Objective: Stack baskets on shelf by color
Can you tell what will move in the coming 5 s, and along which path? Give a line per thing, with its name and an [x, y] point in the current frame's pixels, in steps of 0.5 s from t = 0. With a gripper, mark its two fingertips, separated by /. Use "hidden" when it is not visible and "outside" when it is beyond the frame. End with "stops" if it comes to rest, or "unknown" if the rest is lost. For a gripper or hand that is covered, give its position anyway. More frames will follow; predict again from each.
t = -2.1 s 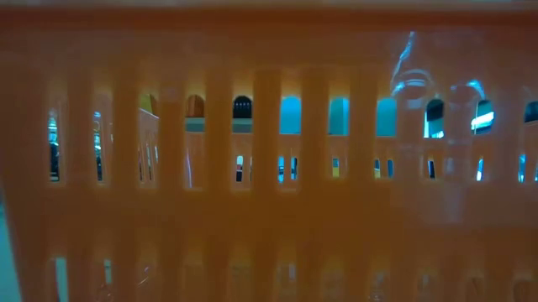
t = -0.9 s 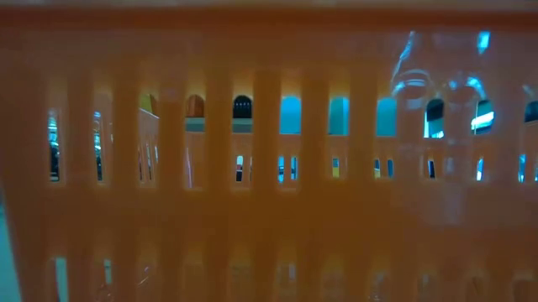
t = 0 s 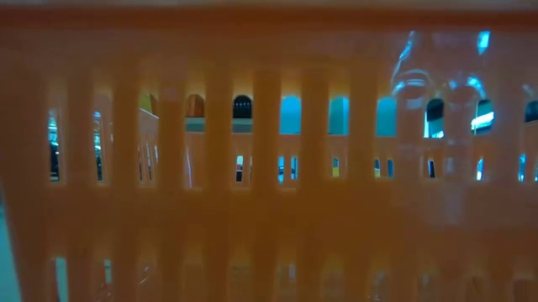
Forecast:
right gripper: outside outside outside outside outside outside outside outside outside [366, 136]/[391, 133] [363, 167]/[382, 167]

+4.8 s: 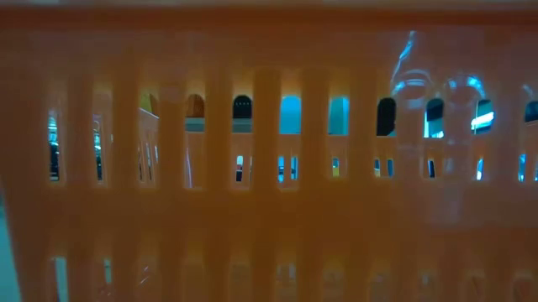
yellow basket: [357, 181] [357, 181] [345, 172] [327, 154] [315, 141] [314, 164] [313, 178] stops
right gripper: [363, 164]/[387, 164] [363, 171]/[375, 171] [357, 164]/[364, 164] [353, 144]/[359, 145] [354, 130]/[362, 131] [362, 148]/[375, 149] [367, 159]/[382, 159] outside outside outside outside

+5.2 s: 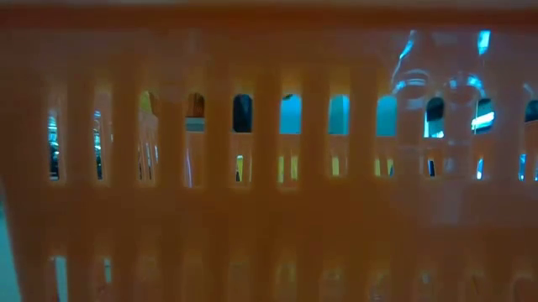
yellow basket: [313, 178] [306, 176] [282, 137] [273, 71] hidden hidden hidden hidden hidden hidden hidden
left gripper: [244, 166]/[259, 164] [243, 167]/[250, 165] [237, 164]/[244, 162] outside outside outside outside outside outside outside outside

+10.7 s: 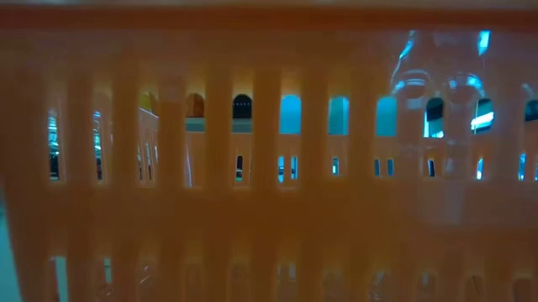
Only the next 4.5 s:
orange slotted basket: [290, 164] [290, 164] [290, 164] [256, 139] [233, 128] [251, 160] [252, 172] [253, 182] stops
left gripper: outside outside outside outside outside outside outside outside [120, 22]/[175, 30] [137, 67]/[194, 90]
right gripper: outside [348, 136]/[369, 140] [353, 159]/[368, 162] [294, 131]/[305, 129] [246, 113]/[254, 108] [243, 119]/[252, 120] [245, 69]/[262, 63] [247, 30]/[271, 17] outside outside

